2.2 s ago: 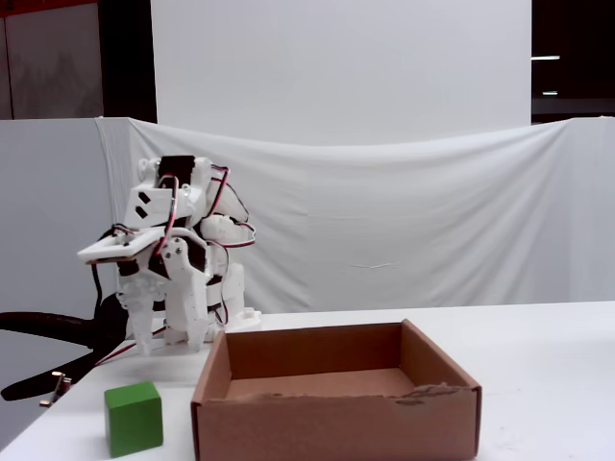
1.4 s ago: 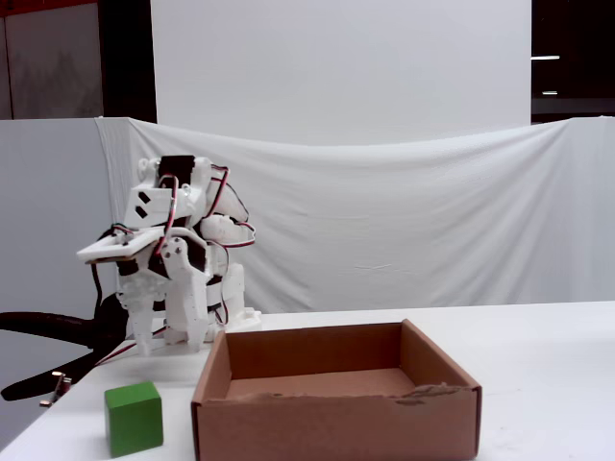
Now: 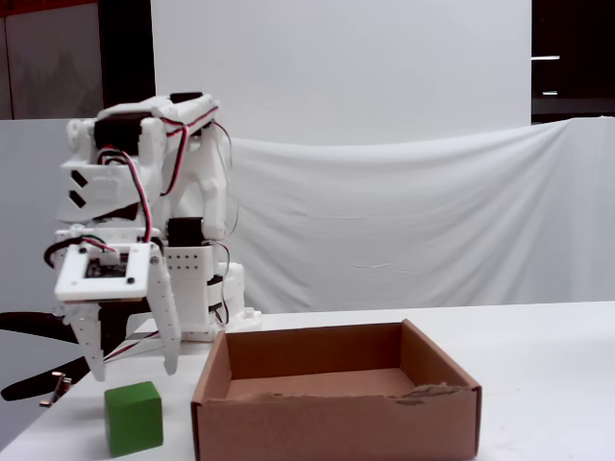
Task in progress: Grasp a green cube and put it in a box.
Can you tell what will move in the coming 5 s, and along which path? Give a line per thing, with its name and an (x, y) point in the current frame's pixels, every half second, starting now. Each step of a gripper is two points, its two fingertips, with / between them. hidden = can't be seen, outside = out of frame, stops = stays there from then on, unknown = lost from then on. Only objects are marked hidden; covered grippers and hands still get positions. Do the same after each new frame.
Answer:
green cube: (134, 419) (134, 419) (134, 419) (134, 419) (130, 420) (126, 420) (127, 396) (131, 356) (193, 309) (253, 299) (270, 319)
white robot gripper: (100, 379)/(171, 374) (100, 384)/(172, 376) (91, 393)/(174, 377) (88, 409)/(172, 391) (88, 420)/(166, 403) (87, 430)/(159, 415) (91, 411)/(160, 397) (97, 372)/(164, 360) (166, 323)/(218, 311) (234, 313)/(272, 299) (254, 334)/(288, 317)

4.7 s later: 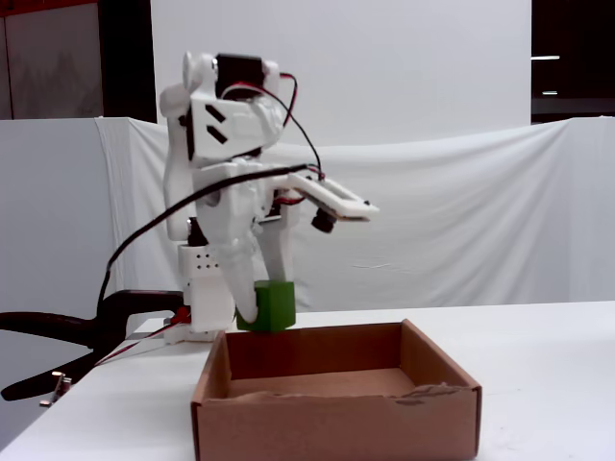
green cube: (266, 306) (273, 328) (278, 346) (278, 354) (279, 362) (280, 368) (280, 372) stops
white robot gripper: (250, 321)/(285, 305) (257, 343)/(290, 325) (264, 363)/(294, 341) (265, 371)/(295, 349) (266, 379)/(295, 356) (267, 385)/(296, 362) (258, 367)/(293, 351) (169, 315)/(228, 309) (142, 342)/(199, 338) (133, 352)/(183, 350) (136, 355)/(184, 352)

